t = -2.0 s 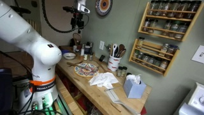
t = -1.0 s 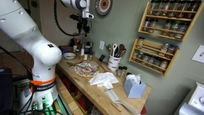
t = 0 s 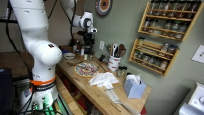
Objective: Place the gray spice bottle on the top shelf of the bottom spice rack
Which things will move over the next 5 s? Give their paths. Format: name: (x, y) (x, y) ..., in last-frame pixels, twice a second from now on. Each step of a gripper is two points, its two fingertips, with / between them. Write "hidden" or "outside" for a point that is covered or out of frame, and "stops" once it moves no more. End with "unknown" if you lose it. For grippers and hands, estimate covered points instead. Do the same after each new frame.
gray spice bottle: (91, 57) (91, 57) (91, 57) (91, 57) (91, 57) (91, 57) (91, 54) (92, 47) (93, 44) (96, 43) (104, 42)
gripper: (92, 47)/(86, 45) (92, 49)/(87, 46) (93, 52)/(89, 49) (93, 53)/(89, 51) (94, 54)/(90, 52) (94, 55)/(91, 54) (94, 54)/(91, 53) (95, 45)/(92, 43) (97, 41)/(94, 40) (98, 41)/(94, 40) (108, 39)/(104, 38)

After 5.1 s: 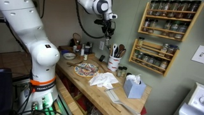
gray spice bottle: (107, 41) (115, 41) (120, 41) (124, 40) (130, 39) (138, 38) (142, 39) (143, 41) (144, 43) stops
gripper: (111, 39)/(107, 37) (119, 37)/(114, 36) (125, 37)/(120, 37) (126, 37)/(121, 37) (135, 36)/(129, 35) (142, 35)/(136, 33) (148, 36)/(142, 34) (150, 38)/(144, 36) (151, 40)/(146, 38) (151, 41)/(145, 39) (151, 42)/(145, 40)

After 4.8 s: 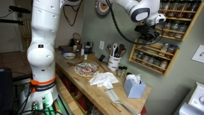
gripper: (151, 42)/(146, 40) (150, 42)/(144, 40) (151, 42)/(145, 41) (151, 42)/(145, 40) (152, 42)/(145, 40) (152, 43)/(151, 43) (152, 45)/(152, 44) (152, 46)/(152, 46) (151, 46)/(151, 46) (149, 47)/(149, 47) (148, 47)/(147, 47)

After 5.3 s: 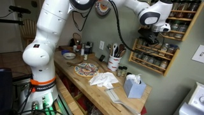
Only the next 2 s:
gripper: (148, 47)/(148, 47) (152, 45)/(151, 45) (145, 44)/(144, 43) (137, 37)/(130, 35) (127, 34)/(116, 32)

